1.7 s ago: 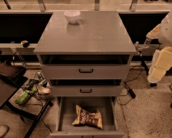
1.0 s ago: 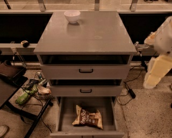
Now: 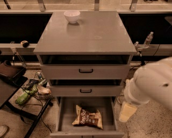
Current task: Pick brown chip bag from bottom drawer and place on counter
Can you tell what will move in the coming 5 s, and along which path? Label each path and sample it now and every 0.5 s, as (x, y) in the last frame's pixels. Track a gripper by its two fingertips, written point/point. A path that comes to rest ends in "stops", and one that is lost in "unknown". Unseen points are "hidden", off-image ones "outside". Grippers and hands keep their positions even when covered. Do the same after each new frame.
robot gripper: (122, 120)/(127, 81) (118, 127)/(122, 93) (115, 128)/(118, 97) (110, 125)/(115, 97) (104, 122)/(111, 98) (99, 121)/(106, 100) (96, 124)/(103, 104) (93, 126)/(99, 106) (90, 126)/(95, 109) (86, 126)/(90, 113) (89, 123)/(91, 114)

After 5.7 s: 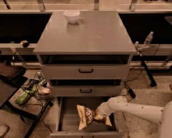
brown chip bag: (93, 117) (98, 112) (103, 106) (105, 103) (104, 102) (109, 86) (114, 62) (116, 42) (112, 33) (108, 24) (107, 23)
robot gripper: (95, 118)/(96, 112) (100, 113)/(101, 107) (105, 108)/(106, 101) (107, 103)/(108, 97) (105, 102)/(106, 95) (109, 86)/(110, 79) (114, 64)/(114, 57) (116, 44)/(116, 37) (113, 35)/(114, 29) (110, 26)/(111, 20) (108, 25)/(110, 19)

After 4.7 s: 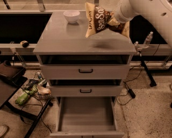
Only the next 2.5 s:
brown chip bag: (107, 21) (107, 23) (106, 22) (106, 25) (107, 30) (107, 30)
robot gripper: (109, 23)/(110, 17) (108, 25)/(110, 19) (108, 25)/(110, 18) (107, 28)/(112, 14) (106, 35)/(115, 6) (112, 31)/(122, 1)

